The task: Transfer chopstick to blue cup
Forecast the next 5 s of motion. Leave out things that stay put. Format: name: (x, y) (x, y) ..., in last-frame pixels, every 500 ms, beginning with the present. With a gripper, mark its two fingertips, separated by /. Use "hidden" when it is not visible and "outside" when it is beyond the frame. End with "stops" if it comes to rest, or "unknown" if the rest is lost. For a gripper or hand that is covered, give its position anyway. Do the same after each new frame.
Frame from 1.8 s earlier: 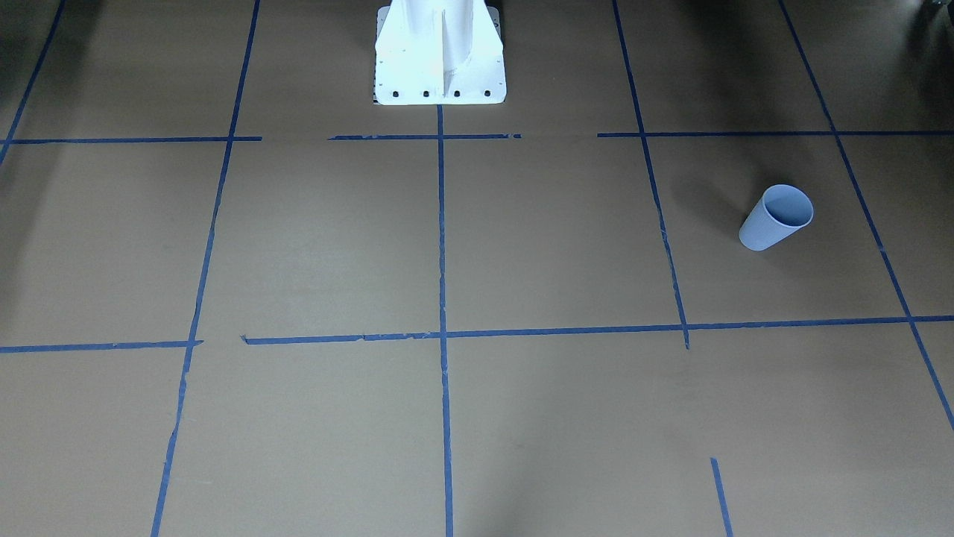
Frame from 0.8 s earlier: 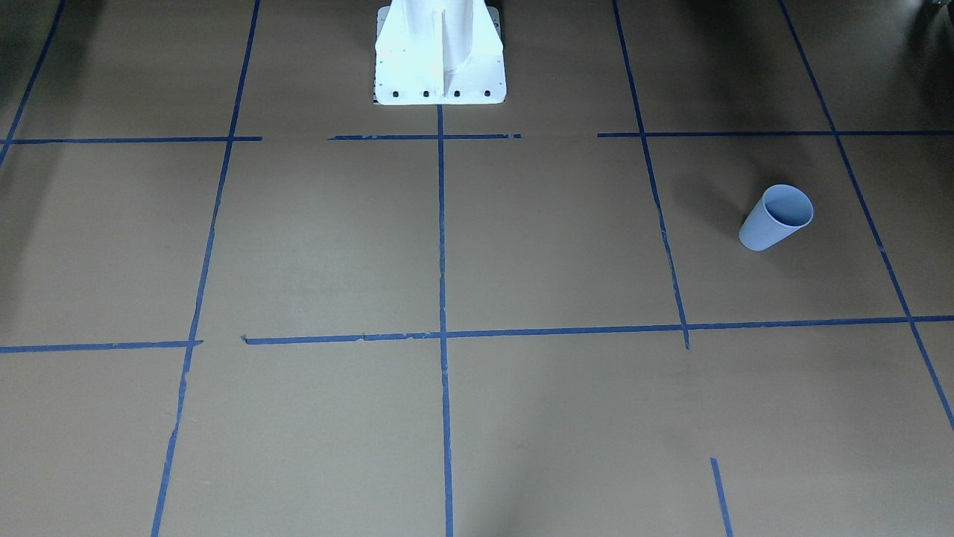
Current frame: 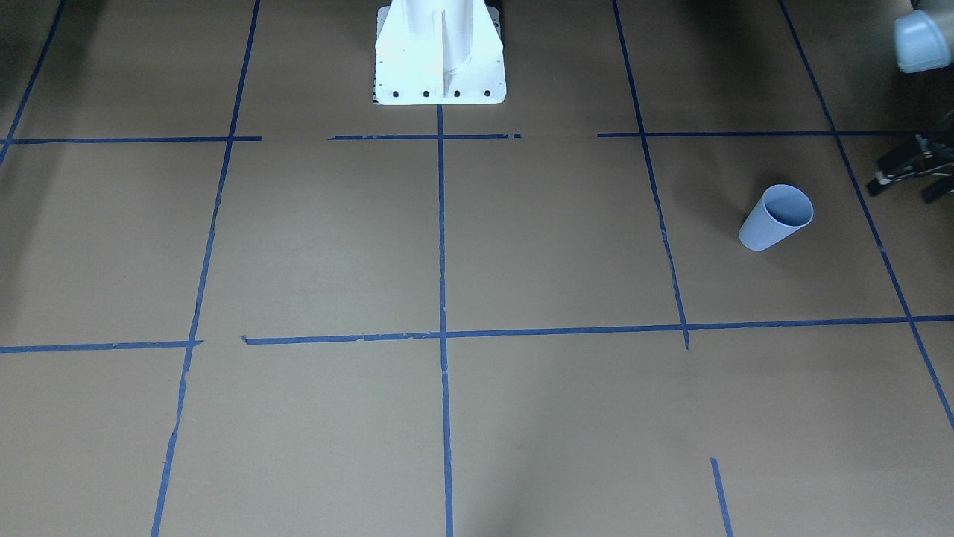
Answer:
blue cup: (775, 218) (775, 218) (775, 218) (775, 218) (773, 218) (764, 215) (682, 210) (549, 211) (492, 221) (441, 230) (443, 231)
robot's left gripper: (921, 198)/(871, 192) (855, 202)/(808, 196) (833, 210)/(787, 203) (819, 216)/(776, 210) (807, 219)/(780, 216) (791, 218)/(789, 217) (728, 209)/(726, 208) (547, 213)/(545, 213) (480, 221)/(477, 222) (466, 226)/(464, 226) (476, 229)/(462, 229)

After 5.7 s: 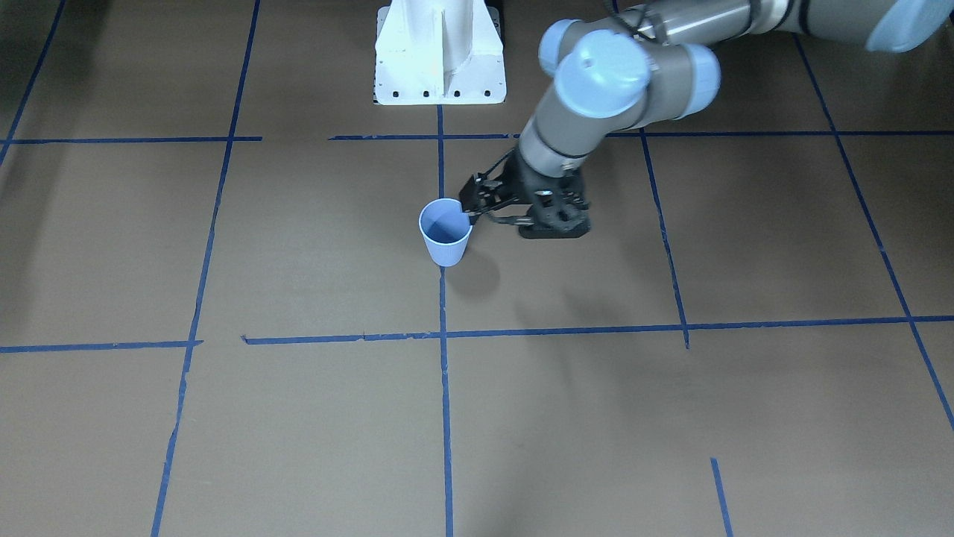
robot's left gripper: (527, 219)/(473, 220) (602, 215)/(548, 213) (610, 215)/(557, 213) (608, 215)/(555, 213) (608, 215)/(555, 214) (607, 218)/(554, 216) (605, 218)/(552, 217) (604, 217)/(551, 216) (597, 215)/(545, 214) (594, 213)/(541, 212) (590, 211)/(537, 209)

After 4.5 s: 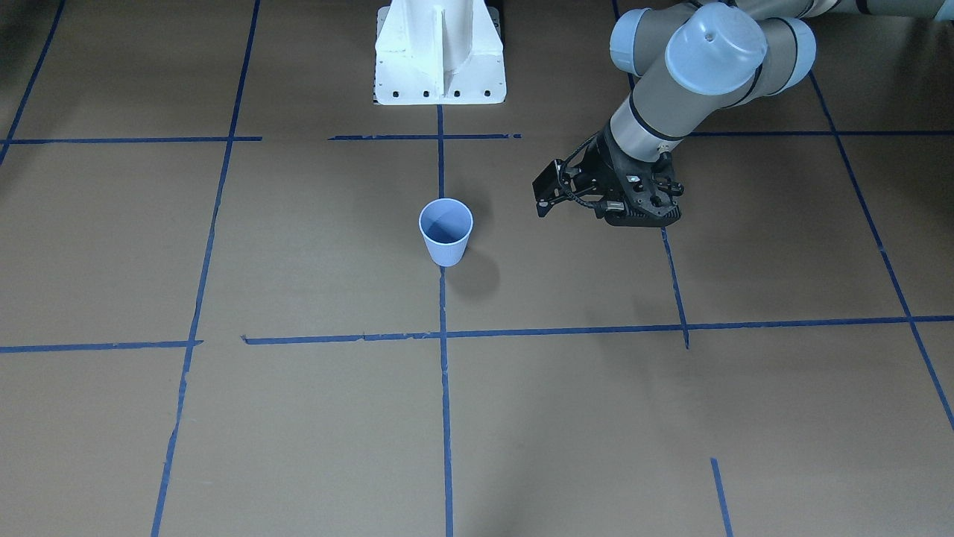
pink chopstick: hidden hidden hidden (2, 218) (102, 207) (253, 190) (372, 186) (428, 201) (436, 217) (445, 233) (449, 240)
robot's left gripper: (594, 213)/(542, 212) (590, 211)/(537, 209) (592, 208)/(539, 206) (619, 207)/(567, 204) (719, 224)/(659, 216) (852, 233)/(786, 219) (896, 232)/(827, 217) (916, 230)/(846, 215) stops
robot's right gripper: outside outside outside outside (11, 203)/(2, 203) (244, 188)/(237, 188) (379, 184)/(372, 184) (433, 201)/(427, 201) (445, 199)/(439, 199) (460, 200)/(434, 199) (473, 184)/(405, 183)

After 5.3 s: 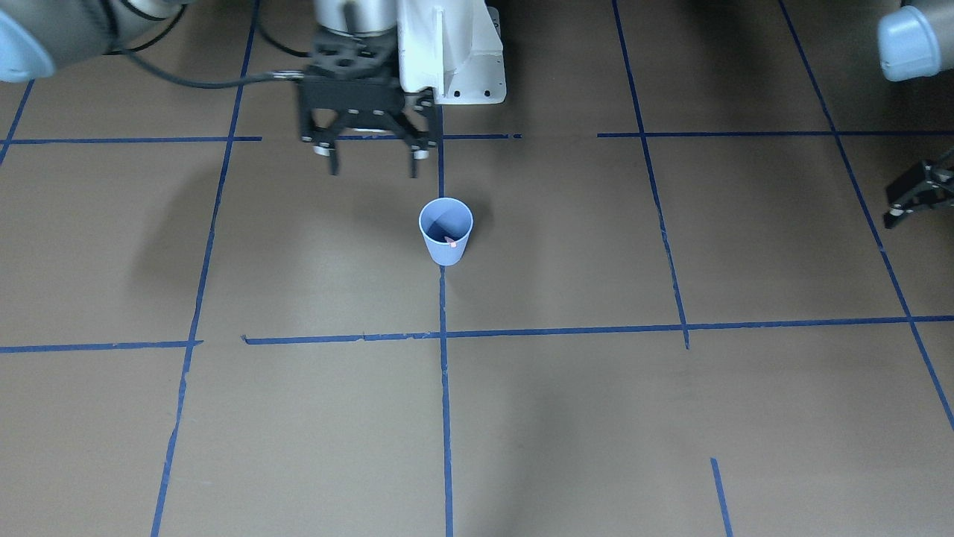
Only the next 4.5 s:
robot's left gripper: outside/(886, 223) outside/(938, 215) outside outside outside outside outside stops
robot's right gripper: (412, 175)/(341, 172) (244, 192)/(165, 193) (6, 215)/outside outside outside outside stops

